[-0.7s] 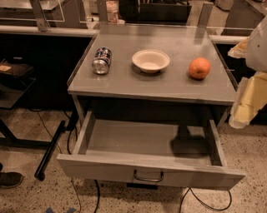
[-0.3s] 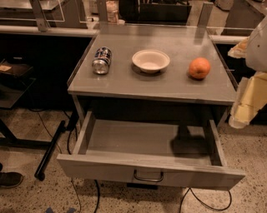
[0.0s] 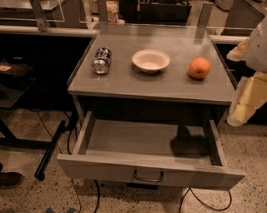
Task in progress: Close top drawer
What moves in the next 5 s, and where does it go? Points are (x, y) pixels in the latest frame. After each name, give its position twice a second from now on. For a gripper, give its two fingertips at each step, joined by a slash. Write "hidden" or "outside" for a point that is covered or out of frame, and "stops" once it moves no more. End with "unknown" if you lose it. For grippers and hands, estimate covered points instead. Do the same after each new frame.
robot gripper with yellow fingers: (229, 56)/(233, 122) (224, 76)/(228, 100) (223, 84)/(225, 92) (228, 91)/(229, 95) (242, 113)/(244, 118) (244, 143)/(246, 149) (235, 164)/(238, 169) (223, 179)/(225, 185) (210, 195)/(212, 200) (208, 193)/(210, 198) (191, 184)/(194, 188)

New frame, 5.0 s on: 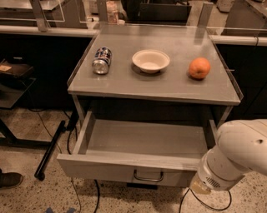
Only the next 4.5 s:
grey top drawer: (149, 149) (149, 144) (150, 136) (150, 132) (150, 126) (150, 119) (150, 112) stops
robot gripper with yellow fingers: (191, 184)/(194, 188) (184, 175)/(187, 180) (181, 168)/(184, 172) (178, 161)/(181, 165) (177, 152)/(180, 156) (176, 142)/(179, 146) (175, 131)/(178, 135) (176, 131)/(178, 135) (175, 130)/(178, 134) (175, 129)/(177, 133)

